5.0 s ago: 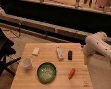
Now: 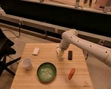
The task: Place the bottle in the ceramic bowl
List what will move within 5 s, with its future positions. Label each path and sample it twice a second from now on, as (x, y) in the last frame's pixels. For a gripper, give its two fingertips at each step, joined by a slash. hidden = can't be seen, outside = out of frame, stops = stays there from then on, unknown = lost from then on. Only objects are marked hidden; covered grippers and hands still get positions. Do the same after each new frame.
robot's right gripper: (60, 57)/(61, 47) (64, 56)/(64, 47) (63, 56)/(63, 46) (62, 56)/(62, 47) (62, 57)/(62, 47) (60, 57)/(60, 48) (59, 56)/(61, 48) (58, 56)/(61, 49) (58, 57)/(61, 50) stops

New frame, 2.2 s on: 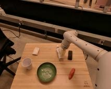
robot's right gripper: (62, 57)/(61, 48) (60, 57)/(60, 48) (58, 56)/(61, 48) (58, 56)/(61, 49) (58, 57)/(61, 50) (58, 57)/(61, 50) (58, 58)/(61, 50) (58, 58)/(61, 50) (58, 58)/(61, 50) (59, 56)/(60, 52) (58, 57)/(59, 52)

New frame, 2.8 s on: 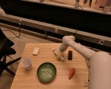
robot's right gripper: (58, 58)/(60, 50) (58, 58)/(60, 50) (58, 58)/(61, 50) (59, 57)/(60, 51) (59, 57)/(60, 51) (58, 55)/(59, 53) (58, 55)/(59, 52) (58, 57)/(59, 50) (57, 58)/(58, 51) (57, 59)/(59, 49) (57, 59)/(58, 49)

